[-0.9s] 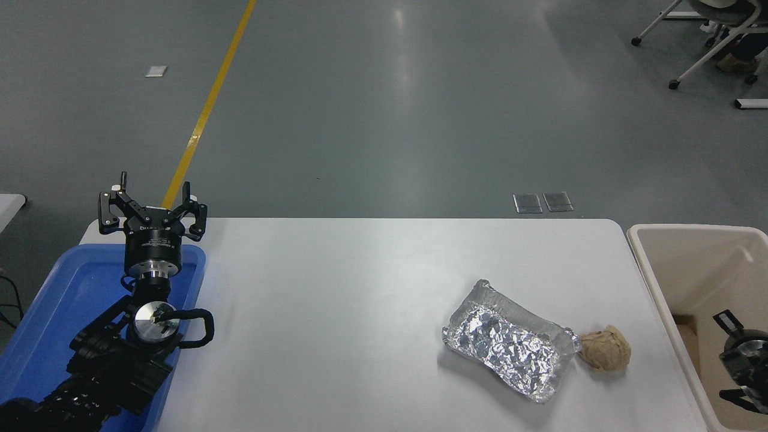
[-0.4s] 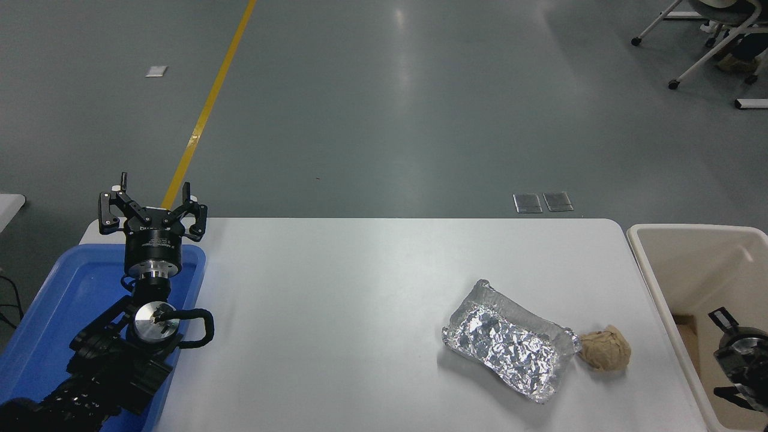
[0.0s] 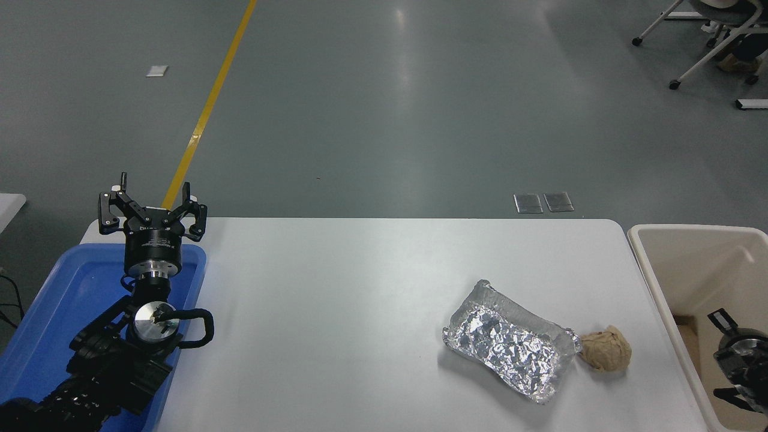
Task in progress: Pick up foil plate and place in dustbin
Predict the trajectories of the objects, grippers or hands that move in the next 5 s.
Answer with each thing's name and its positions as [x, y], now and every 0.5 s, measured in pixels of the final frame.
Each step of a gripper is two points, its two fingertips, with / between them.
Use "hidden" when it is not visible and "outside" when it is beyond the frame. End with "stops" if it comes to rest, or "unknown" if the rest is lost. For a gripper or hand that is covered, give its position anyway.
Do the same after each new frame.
crumpled foil plate: [510, 342] [510, 342] [510, 342] [510, 342] [510, 342] [510, 342] [510, 342] [510, 342] [509, 340] [515, 318] [529, 254]
robot's right gripper: [738, 335]/[738, 335] [706, 269]/[740, 310] [617, 223]/[661, 255] [578, 220]/[637, 246] [604, 234]/[669, 259] [617, 308]/[675, 346] [577, 362]/[623, 407] [553, 359]/[586, 397] [563, 375]/[563, 375] [566, 359]/[566, 359] [590, 282]/[590, 282]

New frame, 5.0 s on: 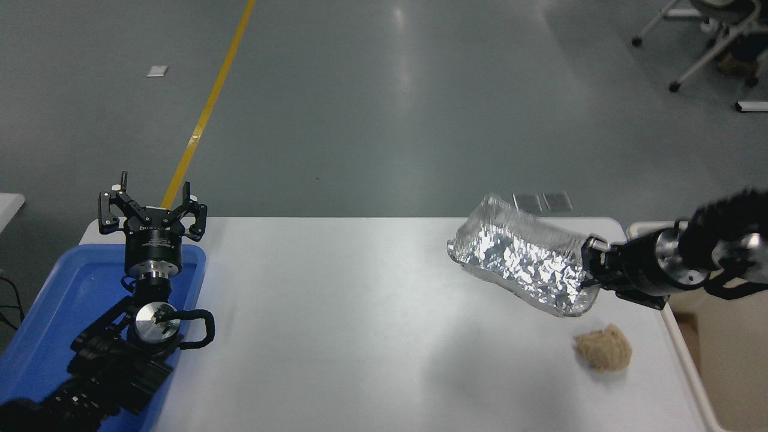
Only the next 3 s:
crumpled foil plate: [527, 257] [563, 218] [607, 211] [662, 236] [701, 273] [704, 306] hidden
robot's right gripper: [588, 288]/[588, 288] [630, 223]/[630, 223] [675, 239]/[675, 239] [725, 268]/[725, 268] [761, 308]/[761, 308] [753, 327]/outside [713, 287]/[747, 333]

